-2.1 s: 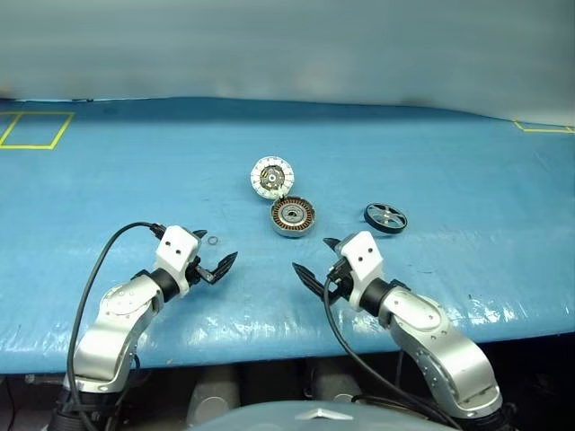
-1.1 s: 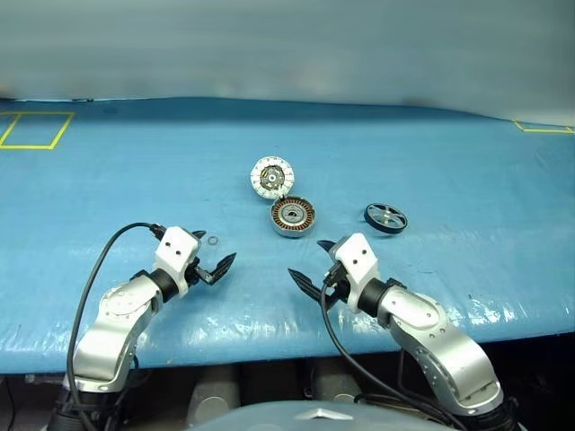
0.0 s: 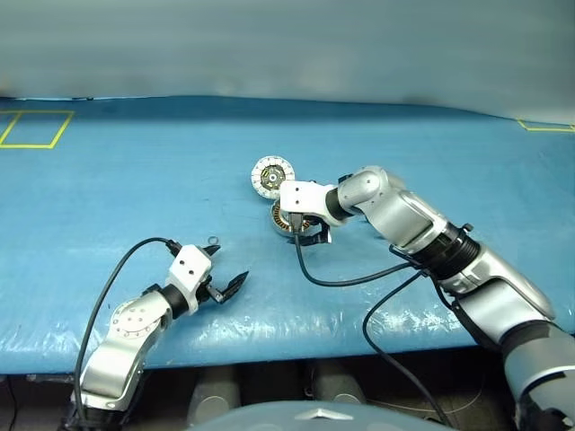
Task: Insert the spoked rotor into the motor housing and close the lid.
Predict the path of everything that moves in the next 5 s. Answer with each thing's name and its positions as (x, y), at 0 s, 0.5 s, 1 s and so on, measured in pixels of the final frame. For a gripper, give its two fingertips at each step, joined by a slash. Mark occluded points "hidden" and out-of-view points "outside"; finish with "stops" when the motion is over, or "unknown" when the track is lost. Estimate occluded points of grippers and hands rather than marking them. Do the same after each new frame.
motor housing with copper coils: (293, 216) (293, 217) (294, 218) (280, 230) (263, 246) (258, 250) (259, 250) (260, 249) (262, 249) (264, 249) (267, 248)
round silver lid: (272, 178) (272, 178) (272, 178) (272, 184) (266, 199) (261, 203) (261, 202) (262, 202) (265, 202) (268, 202) (271, 201)
small metal ring: (213, 240) (213, 240) (213, 240) (207, 243) (206, 243) (206, 243) (206, 243) (207, 243) (210, 243) (215, 242) (234, 241)
left gripper: (221, 245)/(249, 271) (222, 246)/(251, 271) (223, 242)/(252, 268) (221, 247)/(249, 272) (220, 252)/(247, 278) (217, 250)/(246, 275) (204, 242)/(234, 263) (191, 237)/(218, 252) (203, 238)/(219, 248) (215, 238)/(222, 244) (233, 236)/(240, 243)
right gripper: (296, 205)/(287, 241) (295, 209)/(289, 240) (295, 210)/(290, 235) (277, 221)/(270, 246) (257, 232)/(242, 259) (248, 225)/(224, 250) (267, 216)/(237, 237) (307, 226)/(282, 247) (311, 240)/(287, 261) (313, 253)/(289, 275) (308, 261)/(286, 286)

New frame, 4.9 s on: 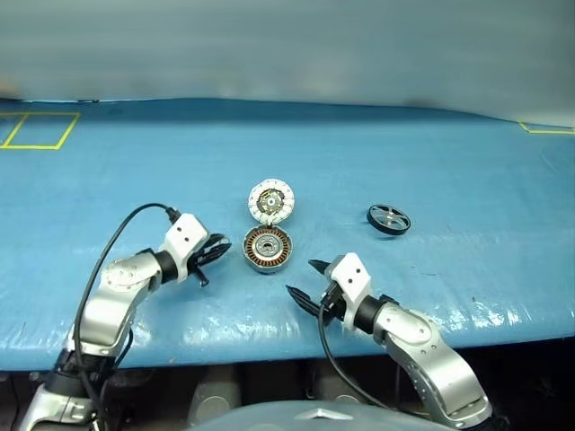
small metal ring: (226, 241) (267, 242) stops
left gripper: (225, 236)/(232, 243) (265, 234)/(270, 243) (266, 236)/(271, 245) (259, 243)/(263, 249) (253, 249)/(255, 253) (249, 265)/(250, 267) (247, 277)/(249, 280) stops
right gripper: (308, 261)/(286, 286) (308, 261)/(286, 286) (309, 263)/(286, 286) (303, 252)/(286, 269) (297, 242)/(287, 251) (281, 237)/(279, 240) (268, 240)/(265, 243) (260, 242)/(258, 246) (262, 239)/(260, 243) (266, 240)/(264, 244) (288, 233)/(286, 237)

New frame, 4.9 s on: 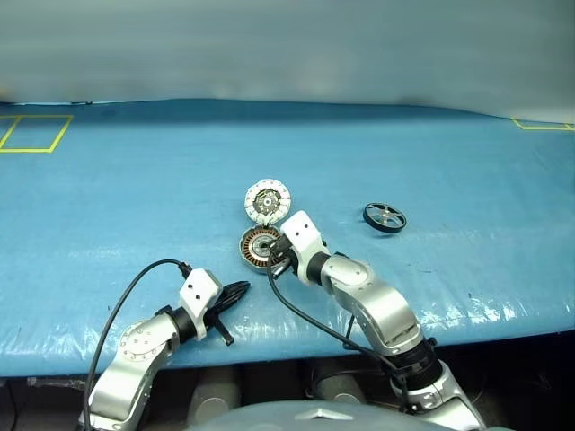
spoked rotor: (385, 217) (385, 217) (385, 217) (385, 218) (385, 221) (351, 225) (309, 229) (270, 233) (268, 241) (264, 245) (263, 246)
left gripper: (249, 282)/(251, 285) (247, 278)/(249, 280) (246, 275)/(248, 278) (248, 274)/(249, 277) (247, 276)/(248, 279) (243, 278)/(244, 281) (238, 281)/(240, 284) (234, 283)/(236, 286) (234, 281)/(236, 284) (234, 281)/(236, 284) (230, 276)/(232, 279)
right gripper: (271, 242)/(270, 246) (356, 198)/(352, 201) (383, 207)/(378, 214) (379, 214)/(373, 222) (376, 220)/(371, 229) (347, 225)/(342, 233) (310, 231)/(306, 237) (276, 237)/(273, 242) (272, 243)/(268, 249) (266, 242)/(262, 246) (269, 218)/(265, 220)

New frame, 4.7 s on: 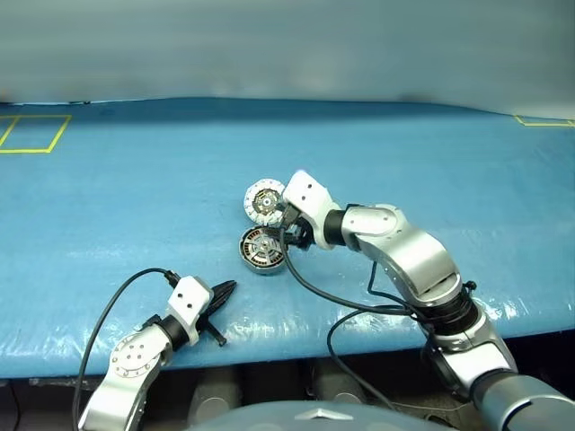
round silver lid: (267, 201) (266, 201) (264, 201) (260, 201) (257, 201) (254, 202) (255, 203) (255, 203) (254, 206) stops
spoked rotor: (263, 246) (263, 246) (262, 245) (259, 245) (258, 246) (257, 246) (257, 246) (257, 246) (257, 251) stops
left gripper: (234, 281)/(236, 284) (227, 273)/(229, 276) (228, 265)/(229, 268) (245, 269)/(247, 272) (254, 280)/(256, 282) (258, 280)/(260, 283) stops
right gripper: (266, 228)/(262, 231) (270, 211)/(267, 213) (277, 185)/(274, 188) (273, 167)/(271, 169) (258, 174)/(256, 177) (250, 181)/(247, 184) (250, 191)/(248, 193) (252, 185)/(249, 188) (253, 189)/(250, 192) (254, 193)/(252, 196) (241, 164)/(238, 167)

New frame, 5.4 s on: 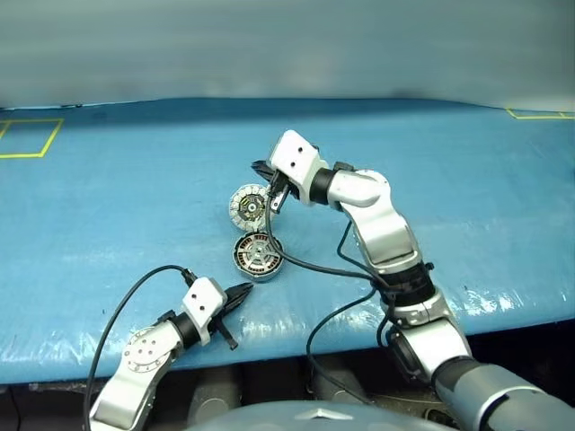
round silver lid: (252, 207) (253, 207) (254, 207) (258, 207) (258, 207) (260, 206) (270, 220) (278, 246) stops
left gripper: (252, 283)/(253, 286) (219, 262)/(221, 265) (196, 220)/(199, 222) (219, 203)/(221, 205) (236, 201)/(237, 205) (249, 207)/(249, 210) (261, 219)/(261, 223) (254, 215)/(254, 218) (244, 219)/(245, 222) (236, 228)/(238, 231) (242, 250)/(245, 253)
right gripper: (253, 163)/(251, 165) (283, 199)/(280, 202) (273, 233)/(270, 236) (266, 251)/(264, 254) (265, 258)/(263, 260) (270, 258)/(268, 260) (273, 261)/(271, 264) (295, 266)/(292, 268) (304, 261)/(301, 264) (312, 251)/(309, 254) (305, 226)/(298, 238)

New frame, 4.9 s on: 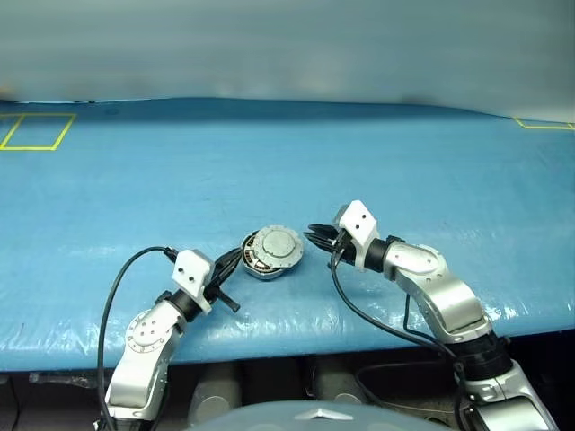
motor housing with copper coils: (266, 254) (264, 255) (264, 255) (264, 255) (264, 255) (264, 255) (264, 255) (264, 255) (265, 256) (267, 260) (270, 269)
round silver lid: (279, 246) (278, 246) (278, 246) (276, 247) (274, 248) (270, 249) (265, 250) (263, 252) (264, 252) (267, 256) (270, 265)
left gripper: (241, 248)/(243, 251) (246, 260)/(249, 263) (246, 264)/(249, 266) (246, 264)/(248, 266) (246, 264)/(248, 266) (246, 265)/(248, 267) (247, 266)/(249, 268) (249, 270)/(251, 272) (250, 271)/(251, 273) (249, 271)/(251, 274) (245, 269)/(248, 272)
right gripper: (308, 226)/(303, 233) (293, 225)/(277, 260) (284, 225)/(270, 259) (282, 229)/(267, 258) (279, 232)/(265, 257) (277, 232)/(260, 256) (274, 234)/(253, 255) (273, 237)/(250, 257) (274, 239)/(252, 259) (276, 242)/(255, 263) (275, 247)/(260, 275)

